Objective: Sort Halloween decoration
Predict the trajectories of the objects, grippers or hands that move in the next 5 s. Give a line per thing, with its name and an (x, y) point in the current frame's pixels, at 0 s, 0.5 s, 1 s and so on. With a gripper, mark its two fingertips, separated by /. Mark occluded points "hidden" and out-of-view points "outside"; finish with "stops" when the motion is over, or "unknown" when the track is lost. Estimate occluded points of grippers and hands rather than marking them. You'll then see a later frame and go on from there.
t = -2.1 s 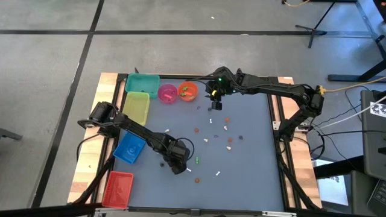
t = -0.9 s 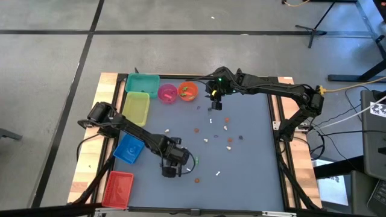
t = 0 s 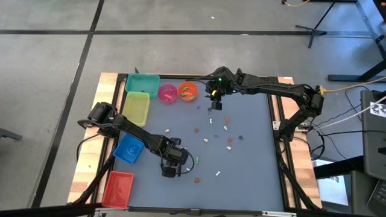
robot's left gripper: (178, 160)/(178, 162) (178, 161)/(178, 161) (179, 161)/(179, 161) (179, 159)/(179, 160) (177, 156)/(177, 160) (179, 157)/(179, 161) (177, 157)/(177, 161) (177, 158)/(177, 160) (177, 159)/(177, 159) (178, 158)/(178, 158) (175, 146)/(175, 147)

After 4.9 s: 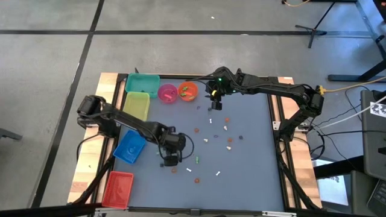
robot's left gripper: (177, 150)/(177, 151) (156, 125)/(156, 125) (139, 106)/(139, 106) (137, 101)/(137, 101) (137, 99)/(139, 103) (150, 101)/(154, 105) (167, 104)/(171, 108) (170, 115)/(173, 120) (172, 127)/(174, 132) (170, 129)/(172, 134) (166, 126)/(168, 131)

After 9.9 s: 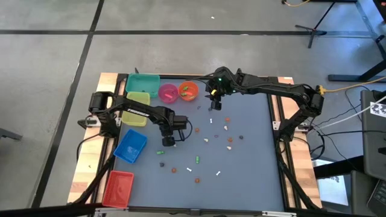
robot's left gripper: (169, 131)/(169, 133) (171, 130)/(171, 131) (165, 129)/(165, 130) (144, 138)/(145, 139) (131, 145)/(132, 146) (131, 140)/(132, 141) (130, 141)/(131, 142) (130, 140)/(131, 142) (142, 138)/(146, 141) (165, 129)/(169, 133) (177, 123)/(180, 127)
robot's right gripper: (206, 96)/(206, 91) (206, 96)/(206, 91) (206, 96)/(206, 91) (206, 96)/(207, 91) (206, 96)/(207, 91) (207, 98)/(208, 93) (208, 98)/(208, 93) (208, 98)/(208, 93) (207, 98)/(208, 93) (202, 100)/(202, 95) (200, 106)/(199, 101)

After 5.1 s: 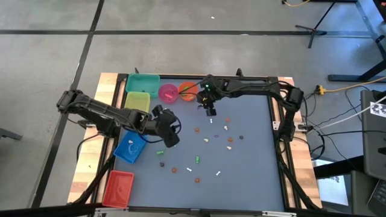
robot's right gripper: (199, 107)/(198, 102) (200, 108)/(199, 104) (199, 108)/(199, 104) (199, 108)/(198, 104) (198, 108)/(198, 103) (197, 107)/(197, 103) (197, 108)/(197, 104) (197, 107)/(197, 105) (197, 106)/(197, 105) (196, 105)/(196, 104) (187, 99)/(187, 98)

